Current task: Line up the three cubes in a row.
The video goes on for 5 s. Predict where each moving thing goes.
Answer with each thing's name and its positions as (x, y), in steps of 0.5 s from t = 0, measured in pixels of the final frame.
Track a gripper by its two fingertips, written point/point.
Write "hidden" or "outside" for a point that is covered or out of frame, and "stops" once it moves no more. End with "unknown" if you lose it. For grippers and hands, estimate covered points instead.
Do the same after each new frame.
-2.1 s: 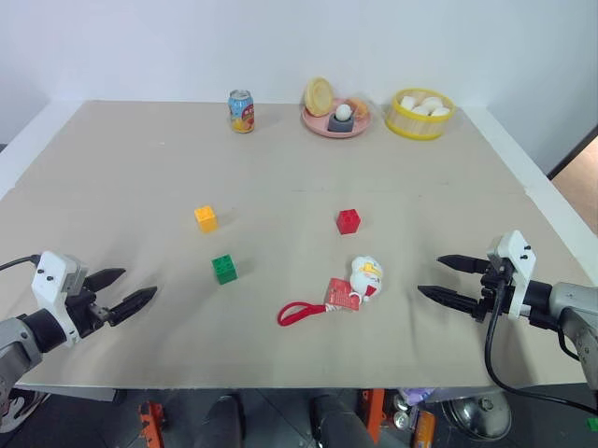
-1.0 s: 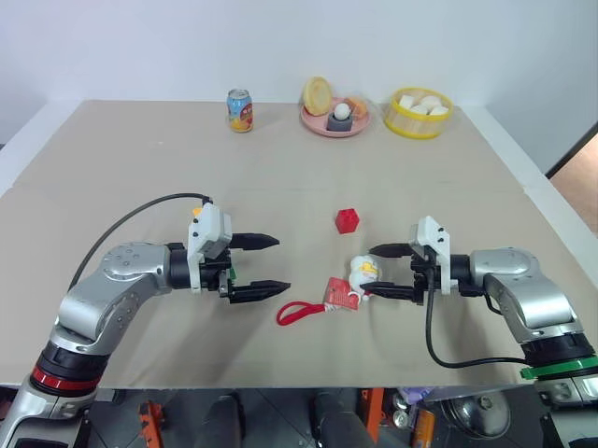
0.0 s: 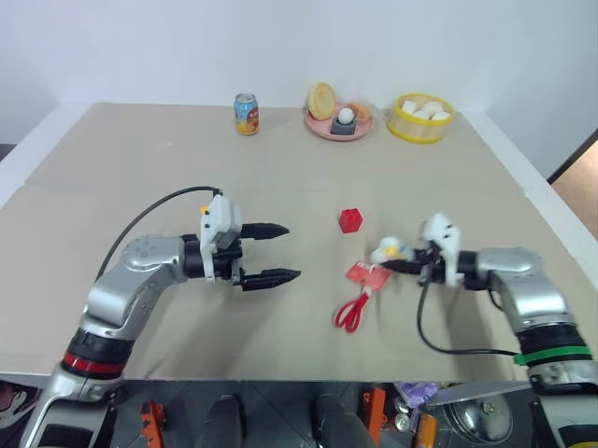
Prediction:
white plush toy with red strap: (374, 273) (454, 219) (465, 218) stops
red cube: (348, 221) (344, 220) (342, 219) (342, 219) (342, 219) (342, 219) (342, 219) (342, 219) (345, 217) (354, 229) (354, 260)
left gripper: (290, 231)/(301, 273) (306, 221)/(319, 261) (302, 220)/(316, 258) (291, 222)/(306, 259) (287, 223)/(302, 261) (286, 225)/(302, 262) (283, 223)/(301, 260) (279, 218)/(300, 253) (271, 215)/(293, 248) (262, 217)/(281, 254) (255, 226)/(271, 268)
right gripper: (393, 252)/(380, 264) (470, 208)/(457, 217) (452, 217)/(437, 230) (416, 228)/(394, 246) (379, 240)/(354, 260) (371, 231)/(344, 250) (361, 223)/(333, 240) (354, 217)/(327, 231) (355, 213)/(333, 224) (362, 226)/(347, 239) (361, 252)/(350, 274)

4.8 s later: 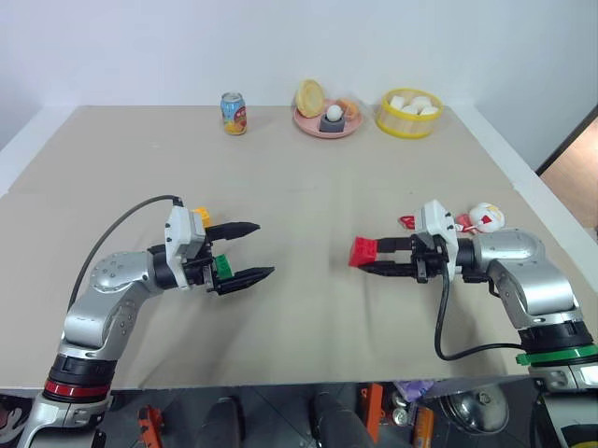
red cube: (363, 252) (341, 272) (339, 279) (343, 279) (346, 279) (348, 279) (345, 278) stops
left gripper: (260, 226)/(275, 268) (248, 225)/(265, 267) (243, 221)/(260, 263) (242, 220)/(260, 262) (240, 219)/(258, 261) (238, 219)/(256, 260) (197, 215)/(224, 243) (195, 257)/(221, 287) (194, 248)/(216, 280) (208, 253)/(227, 283) (213, 258)/(231, 277)
right gripper: (370, 245)/(358, 267) (347, 263)/(338, 286) (344, 267)/(337, 292) (349, 268)/(342, 292) (357, 265)/(354, 294) (365, 260)/(368, 296) (383, 189)/(372, 220) (339, 171)/(326, 204) (333, 169)/(321, 207) (336, 164)/(323, 203) (339, 163)/(324, 202)

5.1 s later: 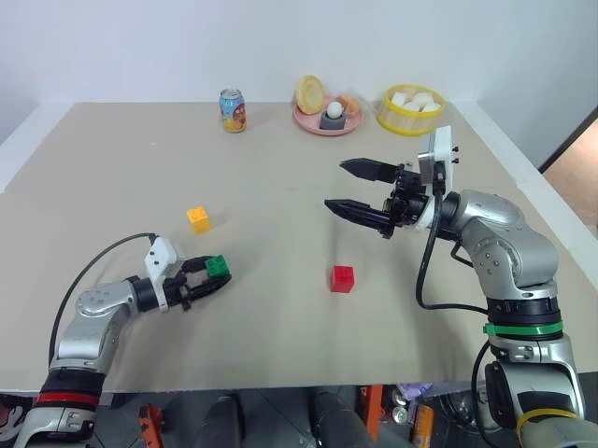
green cube: (218, 269) (249, 261) (289, 255) (304, 266) (308, 275) (301, 275) stops
left gripper: (214, 259)/(231, 275) (244, 256)/(261, 271) (284, 249)/(300, 267) (300, 260)/(314, 279) (304, 268)/(316, 289) (297, 267)/(308, 287) (287, 265)/(296, 288) (274, 261)/(281, 291) (261, 257)/(266, 294) (200, 230)/(224, 258) (162, 241)/(192, 261)
right gripper: (339, 163)/(324, 202) (346, 199)/(340, 243) (354, 245)/(361, 297) (356, 246)/(358, 298) (357, 243)/(356, 294) (355, 240)/(355, 290) (354, 236)/(354, 286) (354, 232)/(353, 281) (353, 228)/(352, 277) (349, 220)/(348, 269) (337, 217)/(334, 265)

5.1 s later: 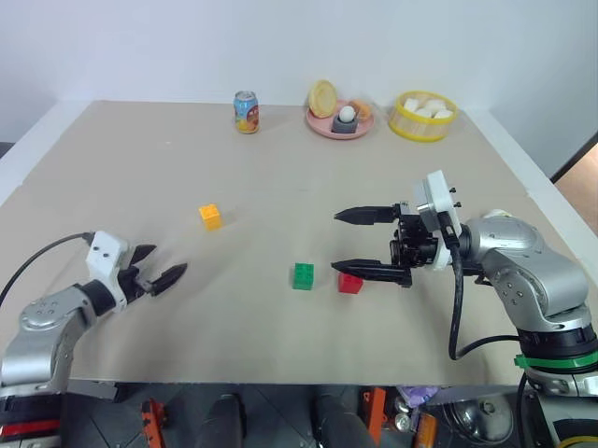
yellow cube: (207, 217) (207, 217) (207, 217) (207, 217) (207, 216) (206, 214) (209, 209) (229, 219) (247, 254) (244, 273) (248, 273)
left gripper: (156, 245)/(187, 264) (178, 224)/(206, 243) (190, 215)/(216, 233) (199, 210)/(226, 229) (200, 213)/(223, 228) (199, 216)/(215, 224) (201, 214)/(214, 222) (221, 219)/(232, 232) (239, 250)/(246, 268) (237, 268)/(242, 287) (242, 267)/(246, 286)
right gripper: (334, 217)/(331, 264) (333, 215)/(329, 261) (333, 214)/(329, 261) (334, 214)/(329, 260) (335, 212)/(330, 259) (335, 210)/(330, 257) (335, 210)/(330, 257) (337, 215)/(333, 261) (345, 232)/(346, 281) (354, 237)/(356, 287) (354, 236)/(355, 285)

